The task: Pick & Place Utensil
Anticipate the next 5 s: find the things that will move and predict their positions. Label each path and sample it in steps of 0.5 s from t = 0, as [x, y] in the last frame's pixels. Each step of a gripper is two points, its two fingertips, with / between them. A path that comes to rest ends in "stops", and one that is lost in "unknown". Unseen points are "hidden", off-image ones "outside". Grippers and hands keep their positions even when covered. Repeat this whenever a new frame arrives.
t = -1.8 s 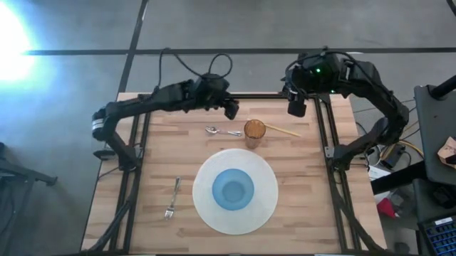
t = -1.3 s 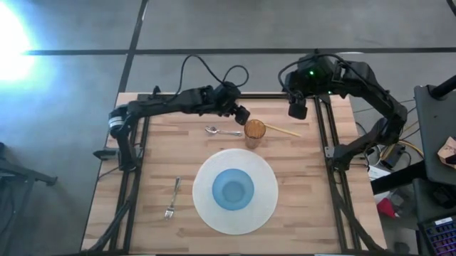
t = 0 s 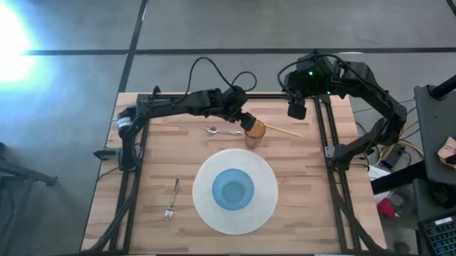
amber plastic cup: [254, 134] [254, 134] [254, 134] [254, 134] [253, 134] [252, 135] [233, 137] [214, 140] [195, 142] [190, 147] [188, 150]
robot's left gripper: [242, 115]/[251, 121] [243, 121]/[251, 127] [241, 124]/[249, 129] [242, 125]/[249, 130] [246, 126]/[246, 127] [245, 124]/[246, 124] [225, 116]/[225, 116] [193, 115]/[193, 115] [188, 131]/[188, 131] [181, 138]/[181, 138] [183, 140]/[183, 140]
robot's right gripper: [281, 97]/[283, 87] [281, 97]/[283, 87] [281, 97]/[283, 87] [281, 97]/[283, 87] [281, 97]/[283, 87] [281, 97]/[283, 87] [283, 99]/[284, 88] [285, 101]/[287, 91] [285, 102]/[287, 91] [284, 109]/[286, 99] [284, 108]/[286, 98]

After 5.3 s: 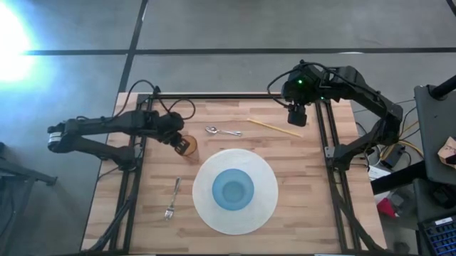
robot's left gripper: [181, 139]/[181, 139] [182, 141]/[183, 141] [183, 141]/[183, 141] [182, 140]/[184, 142] [182, 133]/[186, 137] [191, 115]/[194, 120] [209, 123]/[211, 129] [211, 122]/[212, 128] [209, 115]/[210, 122] stops
robot's right gripper: [284, 107]/[286, 97] [284, 107]/[285, 97] [284, 107]/[285, 97] [284, 107]/[285, 97] [284, 107]/[285, 97] [284, 115]/[284, 105] [278, 131]/[278, 122] [274, 130]/[275, 122] [276, 126]/[278, 119] [277, 128]/[279, 121] [271, 124]/[273, 116]

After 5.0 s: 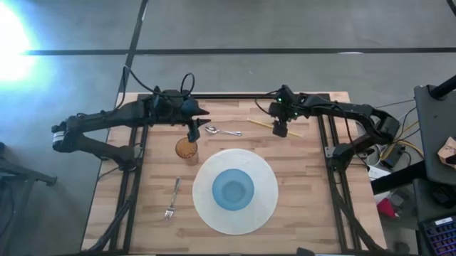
yellow straw: [274, 128] [274, 128] [274, 128] [274, 128] [274, 128] [275, 127] [277, 127] [280, 125] [278, 121] [274, 122] [263, 125]
robot's left gripper: [208, 113]/[210, 120] [208, 114]/[209, 120] [206, 116]/[208, 122] [206, 116]/[208, 122] [206, 116]/[208, 122] [206, 116]/[207, 122] [206, 116]/[207, 123] [205, 115]/[207, 123] [203, 111]/[207, 121] [206, 114]/[209, 124] [215, 115]/[218, 125]
robot's right gripper: [271, 124]/[273, 116] [267, 125]/[268, 118] [270, 131]/[271, 124] [270, 131]/[271, 125] [271, 130]/[272, 126] [273, 128]/[273, 128] [273, 127]/[273, 127] [274, 126]/[274, 126] [273, 120]/[273, 120] [267, 120]/[267, 120] [257, 124]/[257, 124]

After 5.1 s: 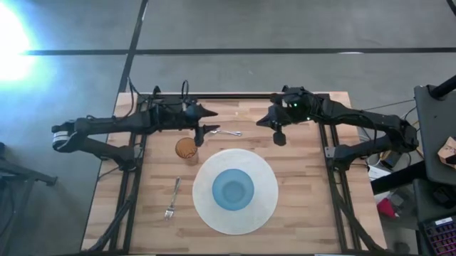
yellow straw: [261, 125] [254, 124] [241, 124] [232, 126] [227, 125] [226, 125] [226, 125] [226, 125] [222, 125] [208, 116] [195, 108]
robot's left gripper: [217, 114]/[220, 125] [220, 111]/[221, 123] [220, 111]/[221, 123] [220, 111]/[221, 123] [220, 111]/[221, 123] [221, 110]/[221, 121] [221, 115]/[221, 116] [221, 116]/[221, 116] [221, 117]/[221, 117] [212, 107]/[212, 107] [193, 97]/[193, 97]
robot's right gripper: [256, 124]/[256, 124] [251, 122]/[251, 122] [239, 123]/[239, 123] [230, 125]/[230, 125] [226, 126]/[226, 126] [225, 126]/[225, 126] [225, 126]/[225, 126] [225, 126]/[225, 126] [235, 127]/[233, 120] [251, 128]/[249, 120] [251, 131]/[249, 125]

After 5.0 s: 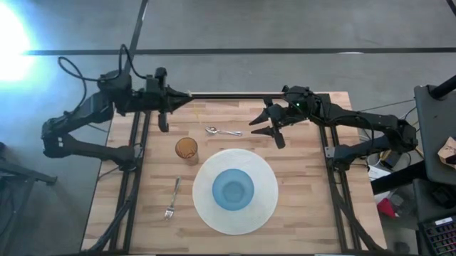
yellow straw: [195, 108] [182, 117] [184, 130] [189, 139] [191, 146] stops
robot's left gripper: [193, 97]/[193, 97] [182, 105]/[182, 105] [185, 118]/[185, 118] [187, 126]/[187, 126] [191, 133]/[191, 133] [193, 138]/[193, 138] [193, 140]/[193, 140] [193, 140]/[193, 140] [193, 138]/[193, 142] [191, 133]/[191, 142] [186, 129]/[187, 138]

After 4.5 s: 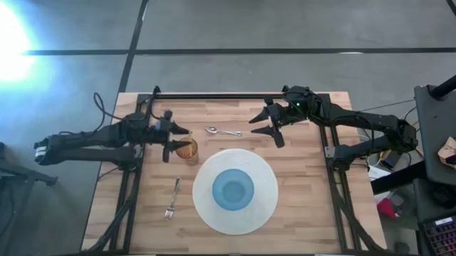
robot's left gripper: [191, 133]/[191, 142] [186, 129]/[187, 138] [182, 126]/[184, 135] [179, 130]/[182, 138] [172, 134]/[175, 142] [169, 148]/[172, 155] [172, 150]/[172, 158] [183, 140]/[181, 150] [193, 133]/[191, 143] [185, 127]/[183, 138] [181, 125]/[180, 136]
robot's right gripper: [251, 131]/[249, 123] [251, 131]/[249, 122] [251, 131]/[249, 122] [251, 131]/[249, 122] [251, 132]/[249, 122] [251, 132]/[249, 123] [251, 132]/[249, 123] [249, 127]/[249, 118] [244, 113]/[245, 105] [234, 112]/[234, 104] [231, 123]/[231, 116]

